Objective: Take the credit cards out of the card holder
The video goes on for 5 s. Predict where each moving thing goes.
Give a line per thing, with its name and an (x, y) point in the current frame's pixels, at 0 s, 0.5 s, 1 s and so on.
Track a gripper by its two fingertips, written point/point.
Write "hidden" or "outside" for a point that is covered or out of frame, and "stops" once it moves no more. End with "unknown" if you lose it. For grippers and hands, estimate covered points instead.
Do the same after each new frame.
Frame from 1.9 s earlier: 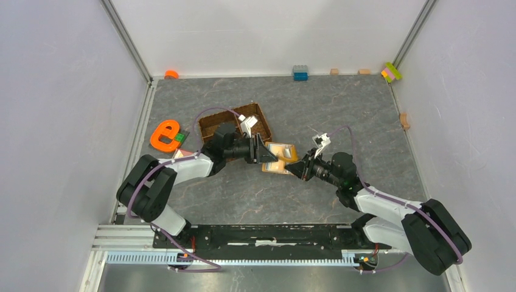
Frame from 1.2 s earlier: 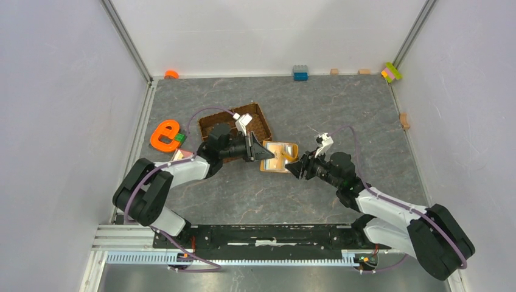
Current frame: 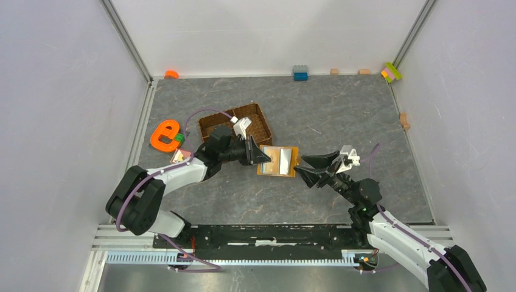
orange card holder: (278, 161) (281, 164) (285, 166) (286, 165) (284, 160) (282, 154) (281, 155) (279, 159) (283, 162) (286, 160) (288, 160)
robot's left gripper: (269, 159)/(269, 159) (269, 161)/(270, 161) (278, 164)/(279, 165) (279, 162)/(279, 163) (275, 157)/(275, 157) (271, 153)/(272, 153) (270, 153)/(270, 153) (269, 157)/(269, 157) (273, 159)/(274, 159) (276, 158)/(277, 158) (278, 157)/(279, 157)
robot's right gripper: (294, 165)/(302, 156) (292, 173)/(299, 158) (283, 166)/(290, 159) (290, 159)/(294, 157) (286, 163)/(290, 159) (293, 157)/(296, 156) (310, 149)/(316, 148) (297, 159)/(302, 153) (281, 172)/(284, 165) (284, 165)/(288, 161) (286, 162)/(288, 159)

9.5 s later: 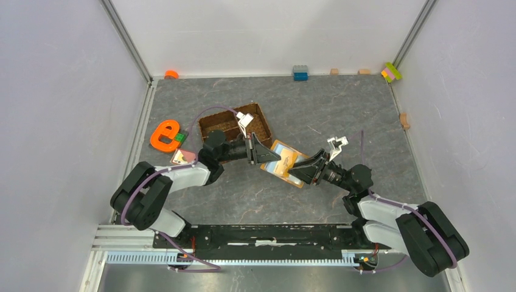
orange card holder: (285, 164) (287, 166) (278, 157) (256, 148) (228, 141) (213, 138) (205, 138) (197, 139) (190, 141) (192, 141) (214, 141)
orange credit card: (285, 163) (286, 166) (285, 164) (286, 159) (276, 149) (253, 137) hidden hidden hidden hidden (225, 149)
robot's left gripper: (280, 157)/(281, 157) (281, 158)/(281, 158) (269, 151)/(269, 151) (248, 144)/(249, 144) (215, 140)/(216, 140) (199, 143)/(200, 142) (193, 143)/(194, 143) (188, 147)/(189, 146) (180, 149)/(181, 147) (180, 150)/(181, 149) (204, 144)/(205, 143)
robot's right gripper: (288, 169)/(290, 165) (289, 168)/(289, 168) (289, 168)/(289, 168) (290, 165)/(290, 165) (282, 151)/(282, 151) (255, 142)/(255, 142) (239, 125)/(239, 125) (234, 134)/(234, 134) (231, 135)/(231, 133) (240, 145)/(241, 139) (265, 148)/(274, 138)

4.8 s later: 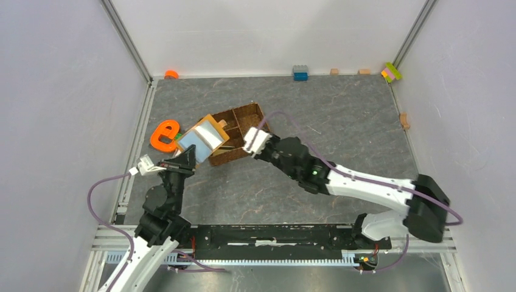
orange card holder: (202, 138) (241, 148) (265, 156) (274, 163) (275, 164) (276, 161) (282, 161) (287, 161) (288, 165) (288, 168) (291, 165)
robot's left gripper: (192, 145)/(193, 145) (233, 147)/(234, 147) (255, 151)/(256, 151) (270, 160)/(271, 161) (272, 159)/(274, 161) (273, 157)/(273, 157) (275, 156)/(275, 156) (282, 158)/(282, 158) (284, 161)/(286, 164) (286, 164)/(286, 164) (291, 162)/(291, 162)
robot's right gripper: (253, 140)/(258, 131) (281, 164)/(295, 153) (273, 171)/(287, 157) (266, 179)/(279, 161) (273, 171)/(275, 168) (278, 166)/(279, 165) (271, 174)/(281, 159) (282, 165)/(285, 162) (284, 166)/(284, 166) (285, 166)/(285, 166) (284, 172)/(284, 172)

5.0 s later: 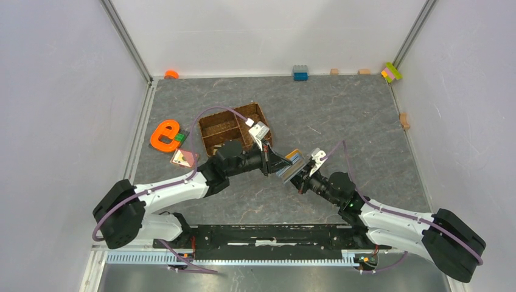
orange card holder: (292, 165) (280, 162) (270, 159) (272, 158) (273, 157) (279, 157) (280, 157) (282, 157) (284, 158) (283, 157) (280, 155)
robot's left gripper: (291, 162)/(291, 162) (271, 155)/(271, 155) (264, 152)/(264, 152) (265, 152)/(265, 152) (267, 152)/(267, 152) (270, 156)/(277, 159) (275, 161)/(277, 161) (274, 157)/(274, 157) stops
robot's right gripper: (284, 173)/(284, 173) (282, 168)/(287, 163) (280, 168)/(286, 161) (275, 176)/(282, 164) (278, 171)/(279, 170) (285, 166)/(285, 166) (285, 166)/(285, 166) (279, 169)/(287, 162) (278, 172)/(282, 164) (282, 168)/(288, 158) (296, 155)/(305, 150)

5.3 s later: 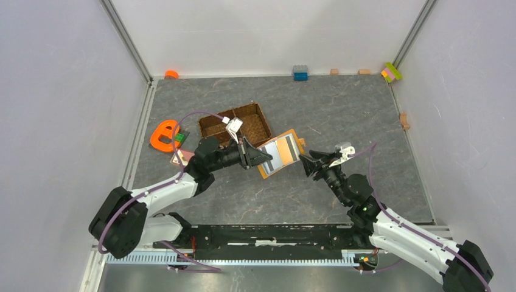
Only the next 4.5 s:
robot's right gripper: (300, 154)/(309, 150) (299, 155)/(310, 150) (299, 155)/(310, 151) (299, 155)/(309, 151) (295, 157)/(303, 151) (283, 166)/(291, 155) (283, 165)/(292, 154) (282, 174)/(293, 154) (280, 172)/(292, 155) (277, 171)/(290, 156)

